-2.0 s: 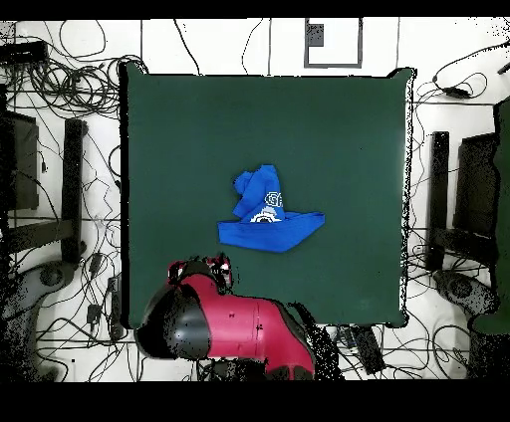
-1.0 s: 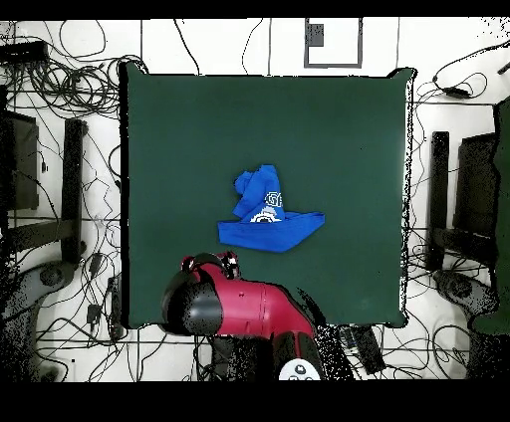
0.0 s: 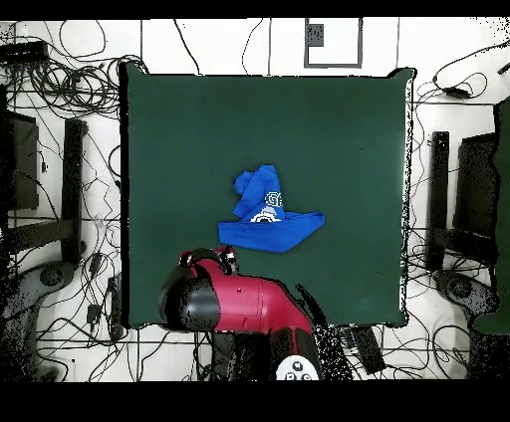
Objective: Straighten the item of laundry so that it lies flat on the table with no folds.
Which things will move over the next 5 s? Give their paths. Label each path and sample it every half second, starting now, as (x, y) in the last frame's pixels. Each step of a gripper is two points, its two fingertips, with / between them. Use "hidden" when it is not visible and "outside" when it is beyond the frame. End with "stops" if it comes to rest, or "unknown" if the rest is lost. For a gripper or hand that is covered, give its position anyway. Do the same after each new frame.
gripper: (209, 247)/(226, 246) (209, 250)/(226, 249) (211, 252)/(228, 250) (216, 253)/(233, 252) (224, 254)/(241, 257) (235, 247)/(250, 255) (248, 240)/(259, 252) (254, 238)/(263, 251) (251, 243)/(259, 257) (254, 244)/(263, 258) (269, 239)/(277, 253)

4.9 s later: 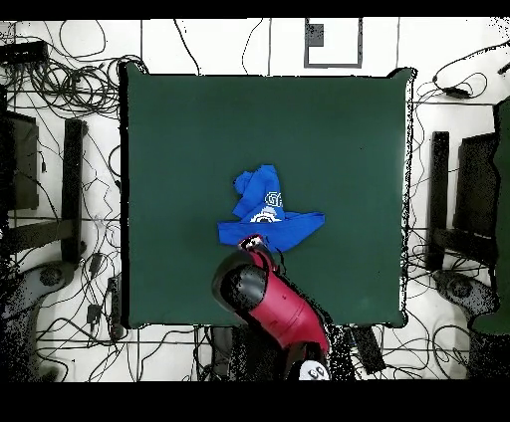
gripper: (266, 239)/(274, 253) (271, 242)/(278, 255) (270, 242)/(277, 256) (268, 239)/(275, 253) (265, 228)/(274, 240) (266, 210)/(275, 223) (264, 204)/(273, 217) (267, 204)/(276, 217) (257, 207)/(264, 221) (259, 208)/(265, 223) (275, 205)/(280, 220)

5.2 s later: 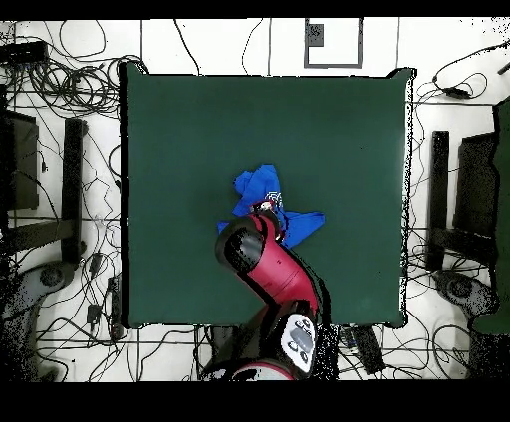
gripper: (279, 204)/(284, 218) (271, 205)/(276, 219) (274, 207)/(279, 222) (272, 209)/(277, 223) (269, 210)/(274, 224) (270, 217)/(277, 231) (283, 222)/(289, 235) (280, 221)/(286, 235) (279, 221)/(286, 235) (278, 221)/(285, 234) (272, 219)/(279, 232)

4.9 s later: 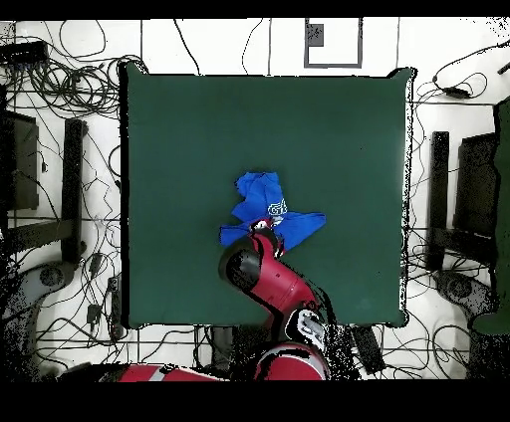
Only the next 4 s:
blue T-shirt with white print: (269, 218) (266, 217) (266, 216) (266, 215) (265, 209) (264, 204) stops
gripper: (275, 220)/(282, 233) (263, 215)/(271, 228) (261, 211)/(270, 224) (261, 204)/(269, 216) (259, 196)/(267, 209) (258, 189)/(266, 202) (258, 188)/(266, 201) (255, 189)/(264, 202) (243, 192)/(252, 205)

